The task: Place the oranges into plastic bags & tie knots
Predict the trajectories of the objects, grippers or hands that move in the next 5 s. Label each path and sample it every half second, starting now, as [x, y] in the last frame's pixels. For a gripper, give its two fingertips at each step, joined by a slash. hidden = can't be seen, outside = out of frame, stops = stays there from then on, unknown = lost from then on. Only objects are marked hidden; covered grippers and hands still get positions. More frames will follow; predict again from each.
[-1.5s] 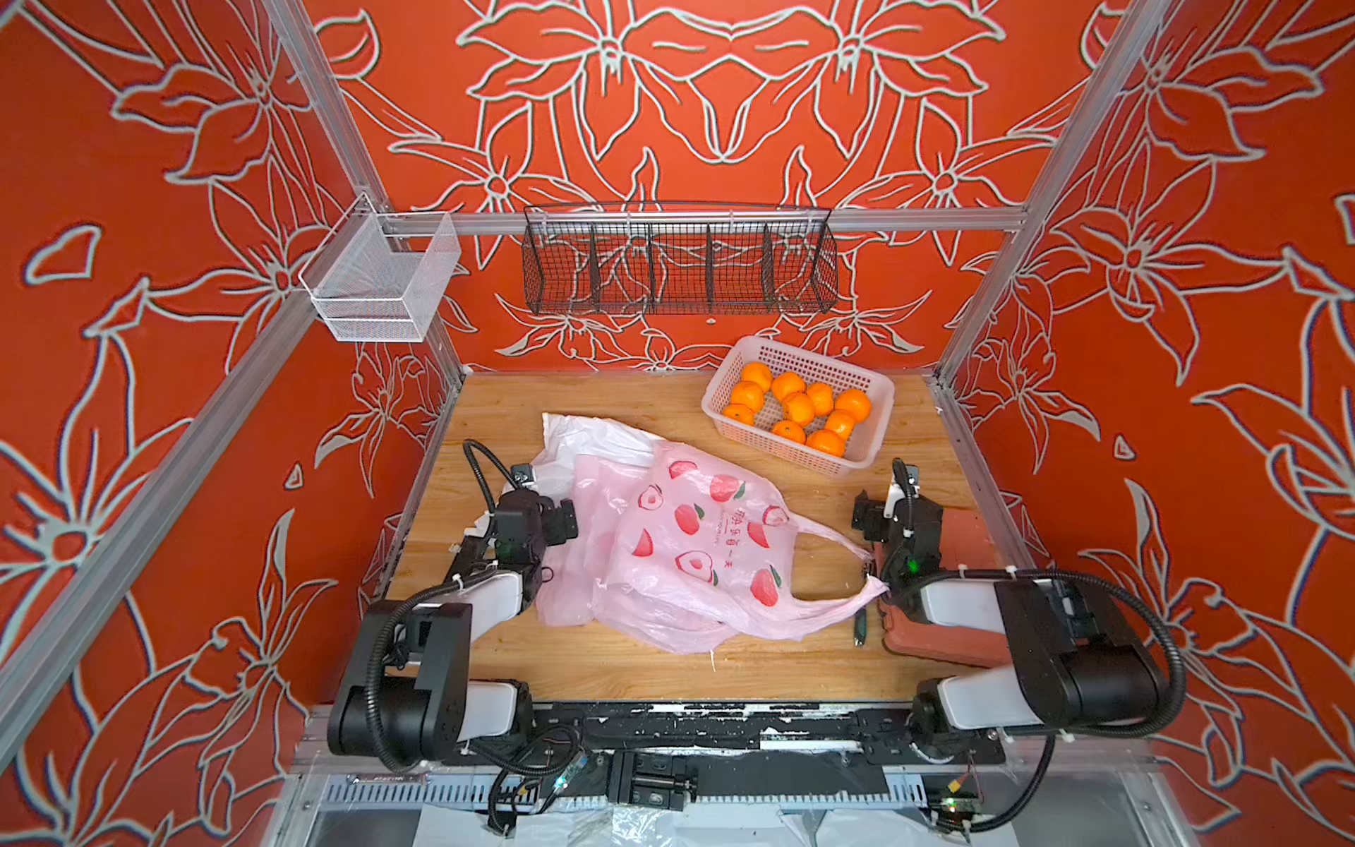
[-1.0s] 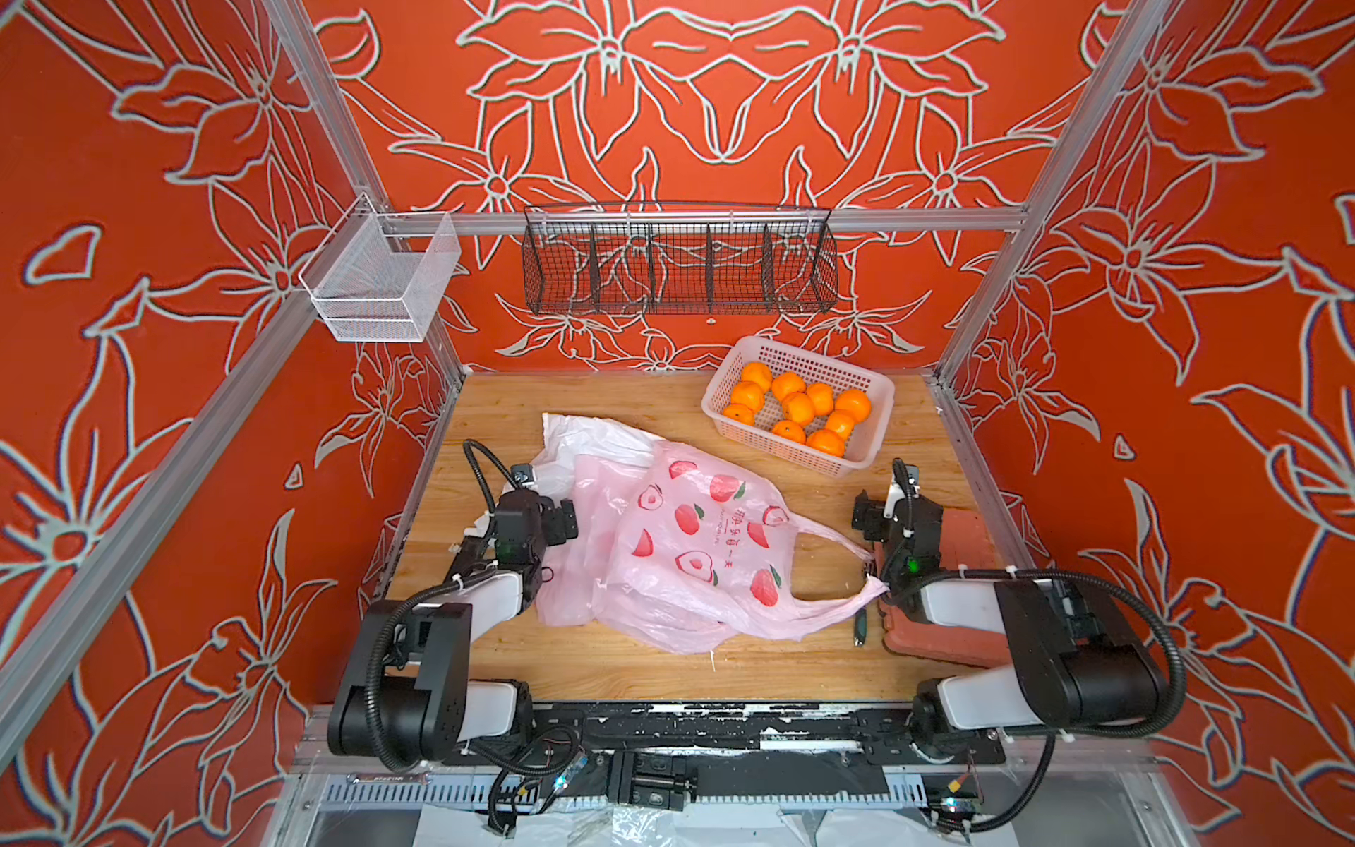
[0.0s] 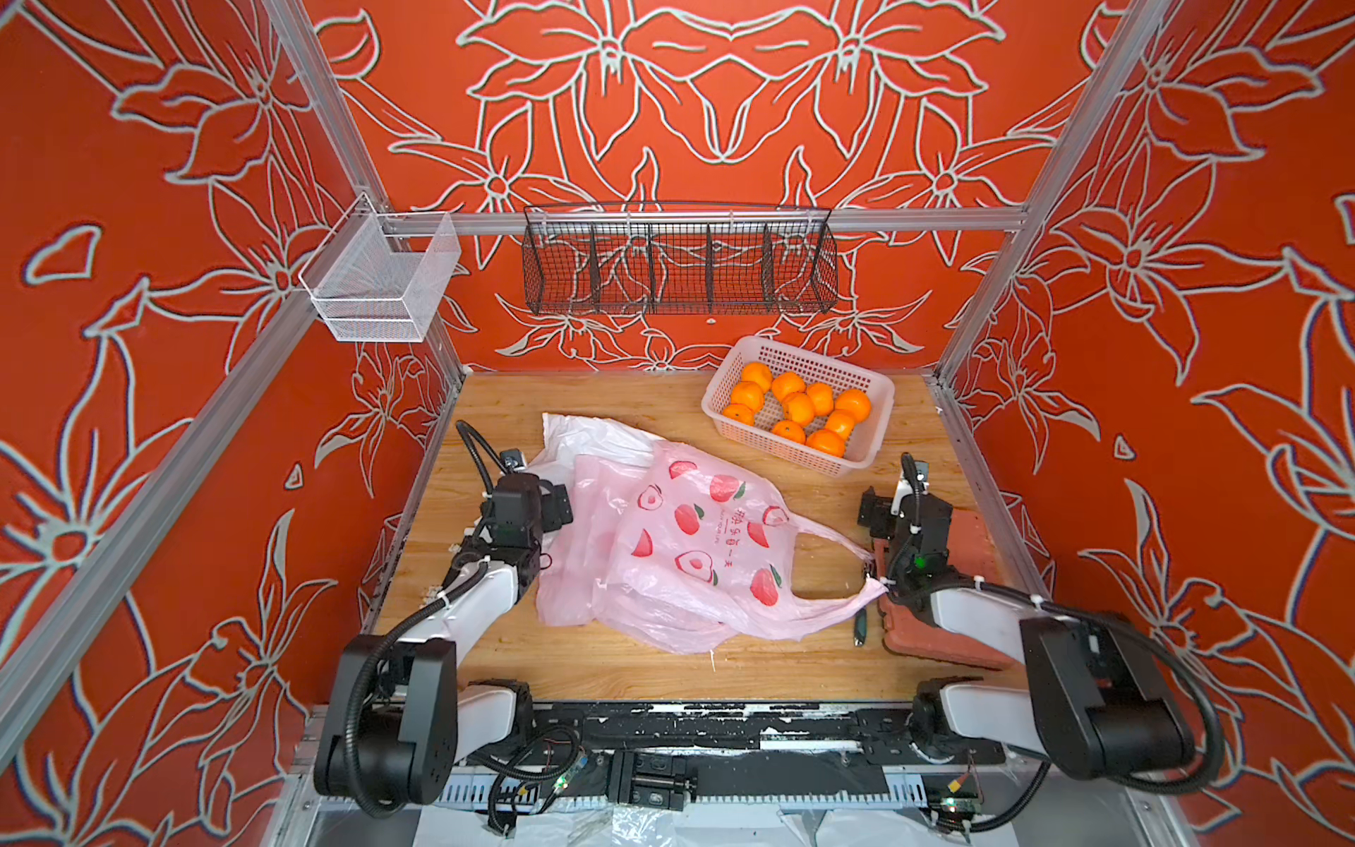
pink strawberry-print plastic bag: [716, 542] [716, 542] [716, 542] [707, 539] [633, 495] [608, 489] [603, 487] [603, 487] [603, 489] [649, 474] [677, 461]
left gripper: [567, 502]/[540, 502] [597, 511]/[572, 508] [627, 521]/[603, 513] [615, 538]/[594, 525] [595, 542]/[582, 523] [677, 557]/[646, 544] [707, 584]/[680, 567] [705, 576]/[684, 561] [698, 558]/[691, 552] [664, 492]/[660, 488] [671, 444]/[667, 439]
right gripper: [862, 508]/[887, 512] [826, 531]/[850, 526] [790, 554]/[812, 539] [725, 560]/[748, 541] [671, 542]/[690, 523] [826, 519]/[832, 495] [818, 528]/[841, 516] [828, 544]/[851, 531] [835, 544]/[858, 533] [875, 556]/[870, 518] [857, 522]/[856, 494]

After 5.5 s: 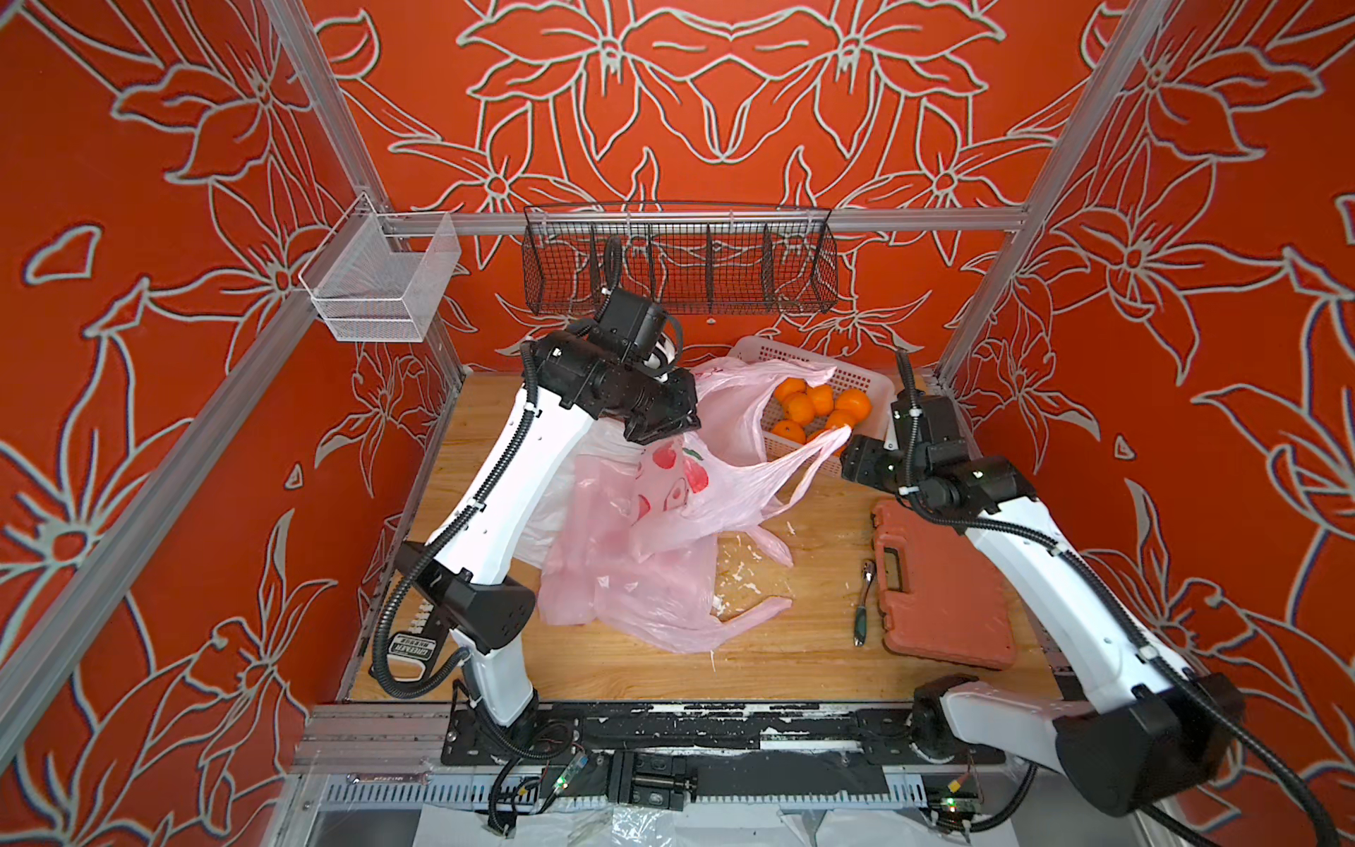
pink strawberry-print plastic bag: [718, 451] [733, 470] [703, 479] [701, 481] [699, 479] [698, 478] [696, 476] [694, 474] [694, 472] [714, 470] [714, 472]
orange: [798, 409] [798, 409] [798, 409] [798, 409] [798, 409] [798, 409] [799, 409] [803, 409] [826, 415] [834, 418] [755, 444]
left gripper: [690, 419]/[686, 415] [697, 445]/[694, 440] [671, 453]/[669, 449] [669, 457]/[667, 453] [665, 457]/[663, 453] [664, 457]/[662, 453] [660, 455]/[658, 451] [659, 455]/[657, 451] [661, 455]/[658, 451] [700, 451]/[698, 447] [695, 455]/[693, 450]
right gripper: [843, 468]/[851, 447] [845, 457]/[855, 436] [809, 436]/[824, 421] [788, 411]/[813, 407] [781, 409]/[813, 409] [781, 407]/[813, 409] [782, 407]/[813, 409] [789, 407]/[818, 410] [813, 409]/[841, 419] [835, 428]/[842, 407] [758, 445]/[770, 430]

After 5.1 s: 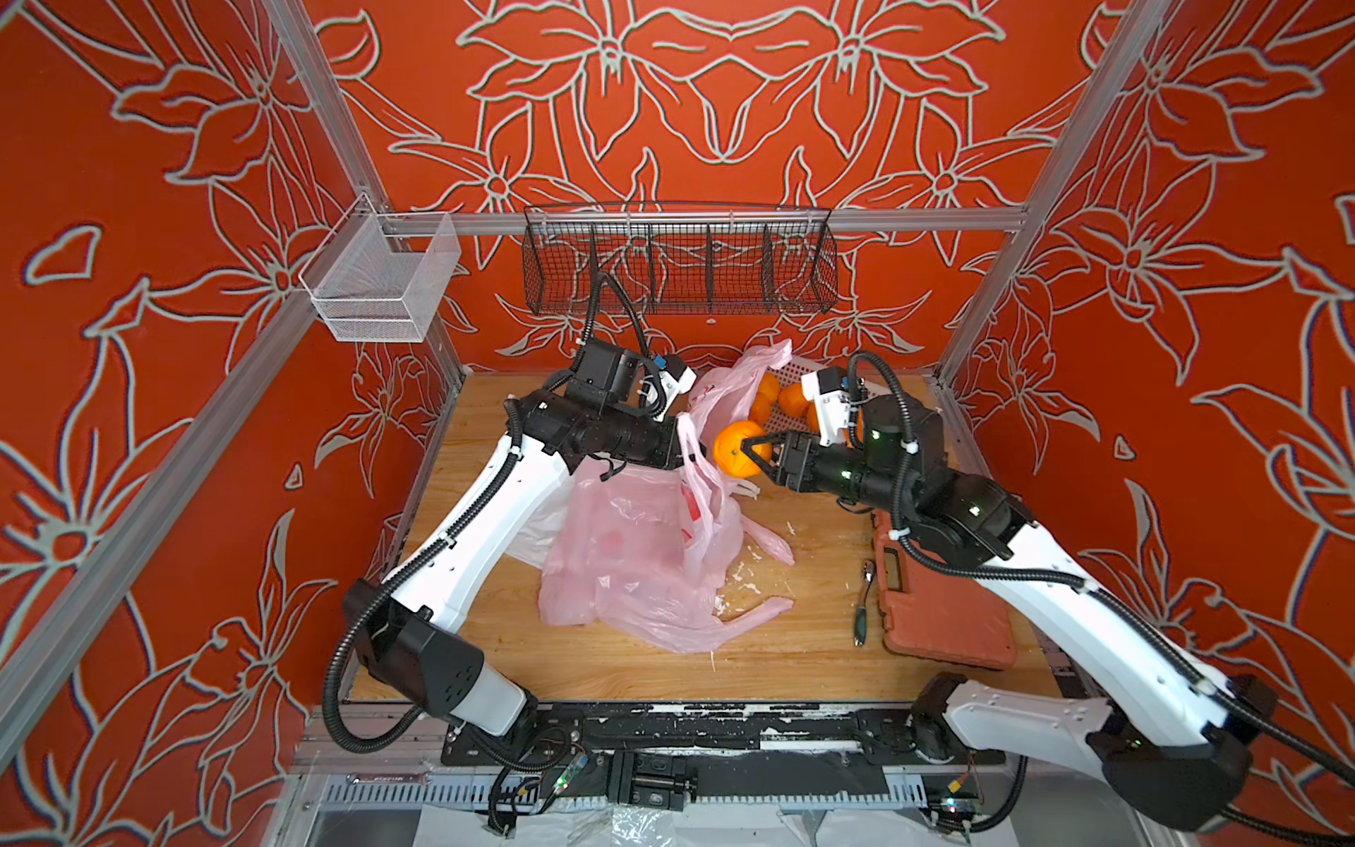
orange: [739, 449] [727, 426] [729, 451] [720, 476] hidden hidden hidden hidden hidden hidden hidden
orange: hidden hidden hidden hidden [796, 447] [796, 447] [796, 447] [797, 447] [807, 440] [803, 440] [754, 451]
left gripper: [694, 455]/[692, 451] [697, 457]/[695, 453] [699, 457]/[697, 453] [683, 457]/[681, 453] [663, 459]/[661, 455] [657, 462]/[655, 458] [661, 466]/[658, 462] [661, 466]/[658, 462] [659, 466]/[657, 462] [662, 466]/[660, 462] [672, 466]/[670, 462]
right gripper: [743, 449]/[756, 434] [726, 426]/[741, 415] [728, 443]/[739, 432] [758, 476]/[753, 446] [805, 485]/[796, 446] [797, 445]/[819, 431] [776, 440]/[811, 446] [774, 445]/[814, 453] [790, 440]/[822, 446] [787, 444]/[811, 441] [734, 454]/[757, 442]

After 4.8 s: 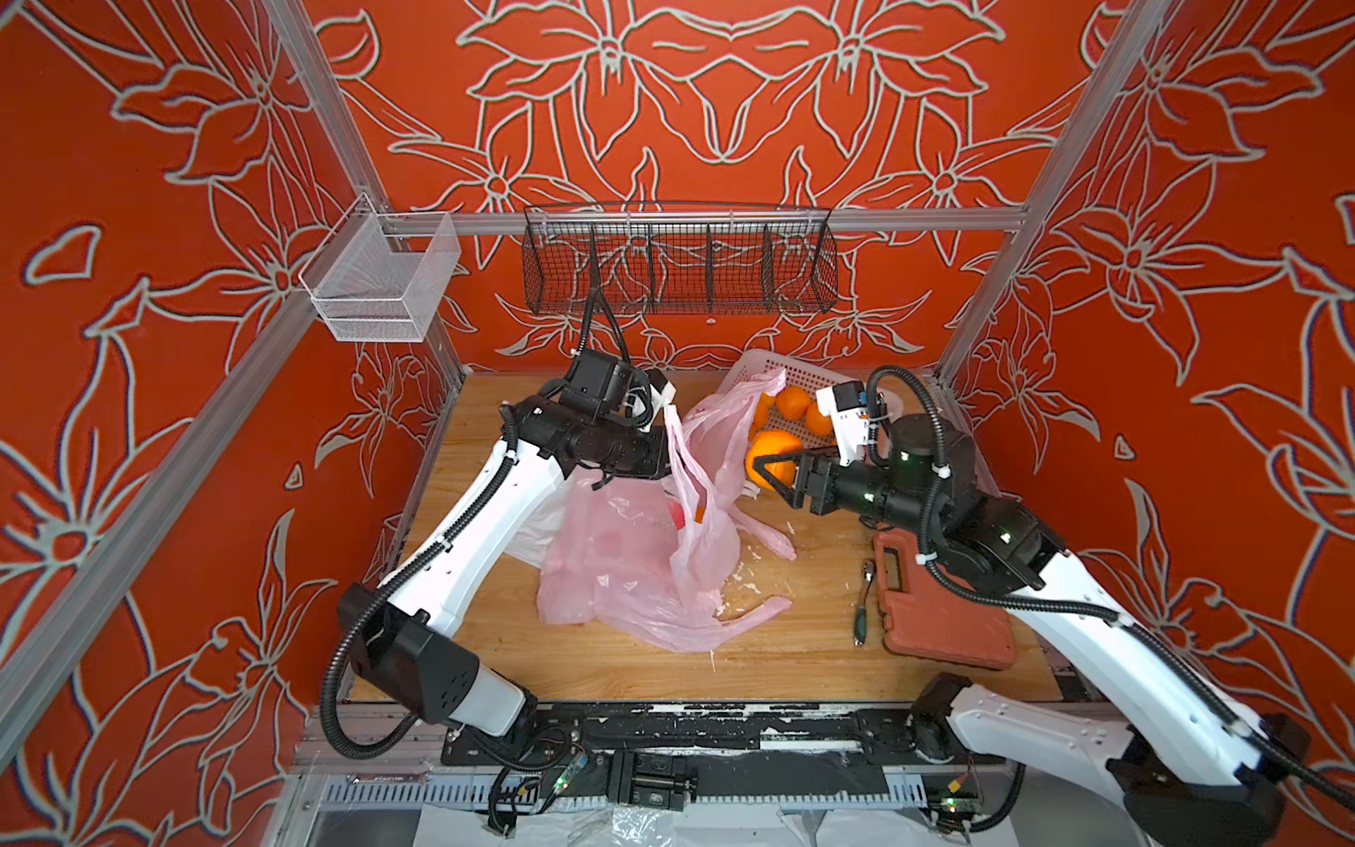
orange: [773, 457] [736, 447] [722, 449] hidden [698, 495] stops
orange: hidden hidden hidden hidden hidden hidden [843, 466] [841, 464] [841, 461] [846, 449] [791, 447]
right gripper: [754, 464]/[777, 449] [718, 450]/[740, 438] [710, 451]/[728, 438] [731, 490]/[713, 453] [798, 500]/[783, 459] [821, 466]/[841, 447] [821, 445]/[860, 457] [815, 451]/[859, 468] [818, 454]/[858, 467] [829, 443]/[862, 452] [780, 445]/[803, 432]

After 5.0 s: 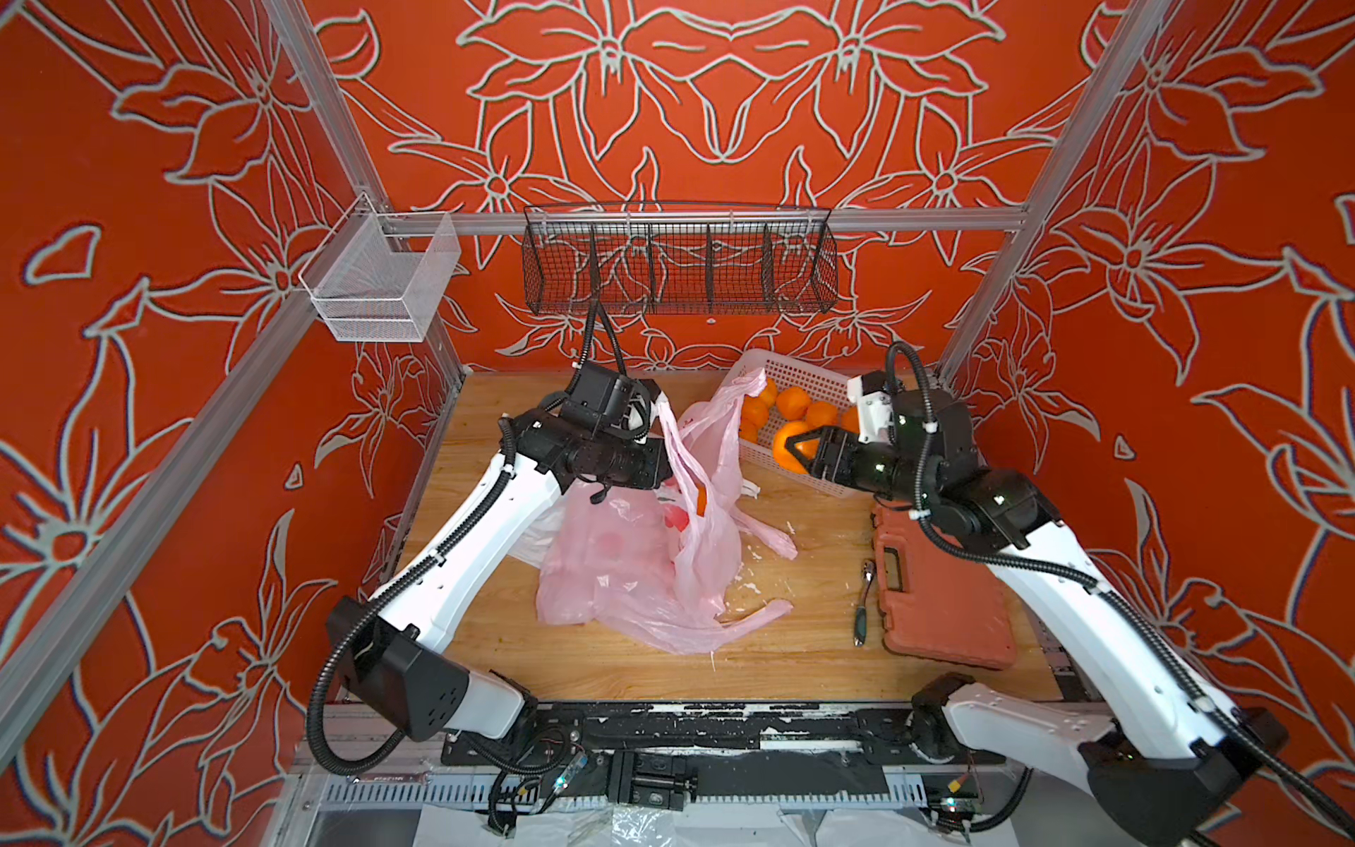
pink strawberry-print plastic bag: [705, 502] [709, 504] [707, 507] [706, 508] [707, 509] [705, 512] [702, 515] [698, 517] [699, 512] [749, 502] [724, 514]
orange: [796, 447] [716, 455] [707, 482] [702, 499] [703, 499] [695, 505] [688, 510] hidden hidden hidden hidden
left gripper: [669, 474]/[667, 470] [677, 472]/[675, 468] [671, 472]/[669, 468] [668, 473]/[665, 466] [667, 475]/[665, 461] [656, 481]/[657, 460] [645, 490]/[647, 463] [657, 493]/[655, 472] [670, 483]/[666, 475] [697, 448]/[694, 442] [686, 446]/[684, 440]
right gripper: [785, 445]/[809, 432] [707, 451]/[728, 438] [752, 484]/[742, 451] [778, 509]/[749, 460] [770, 503]/[742, 454] [767, 447]/[749, 413] [762, 398]/[754, 381] [760, 395]/[754, 384] [778, 391]/[774, 383] [868, 404]/[865, 391] [848, 489]/[826, 450]

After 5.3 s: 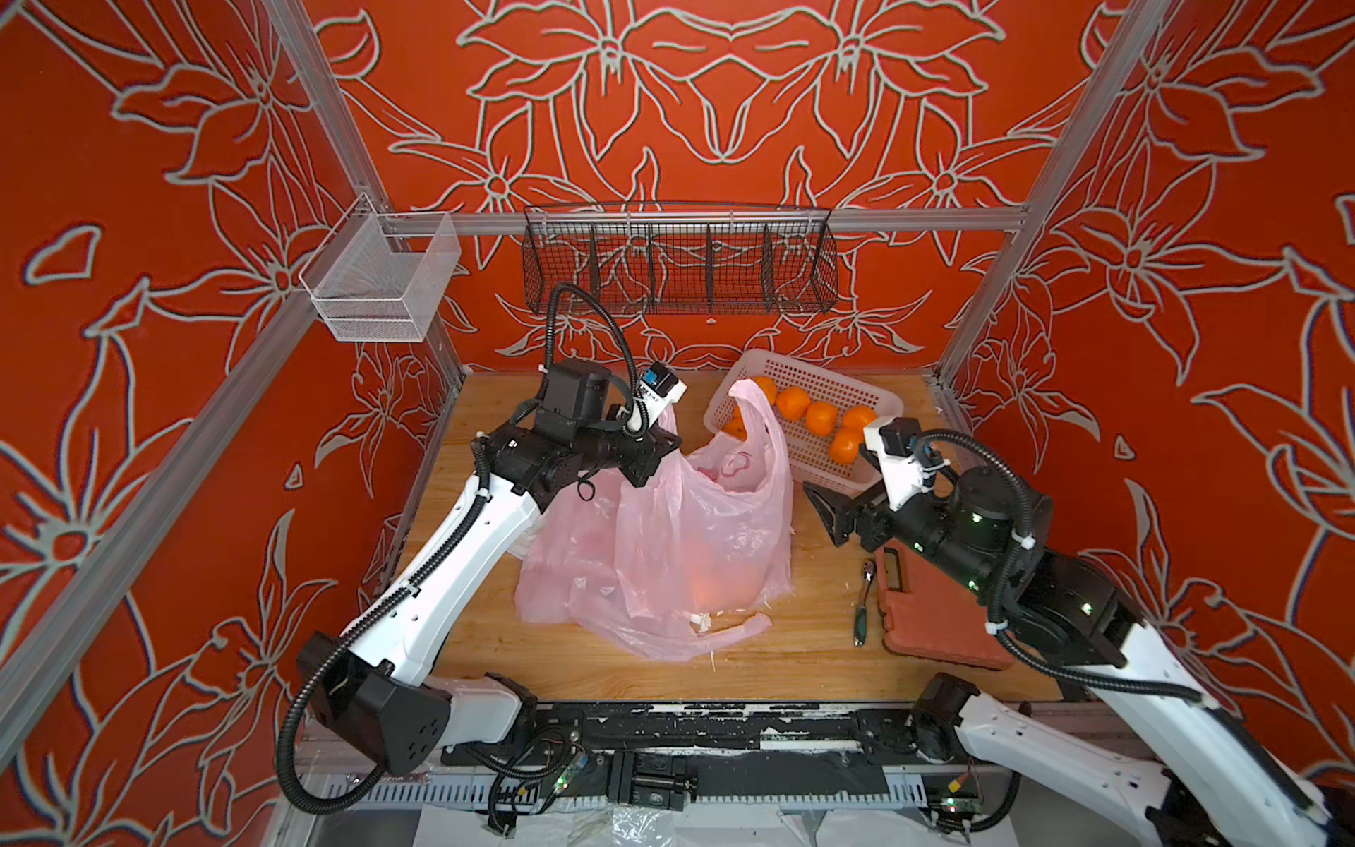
left gripper: [680, 445]/[677, 438] [682, 451]/[680, 445] [684, 455]/[682, 449] [685, 457]/[683, 451] [690, 468]/[688, 462] [701, 489]/[699, 484] [712, 491]/[710, 485] [724, 475]/[721, 469] [730, 484]/[727, 478] [736, 488]/[734, 482] [741, 485]/[739, 479]
right gripper: [836, 540]/[802, 485] [805, 492]/[796, 439] [782, 461]/[794, 410] [777, 454]/[790, 422] [778, 457]/[782, 451] [776, 476]/[780, 470] [768, 482]/[773, 476] [764, 473]/[768, 467] [758, 468]/[762, 461] [739, 485]/[743, 479] [730, 493]/[735, 487]

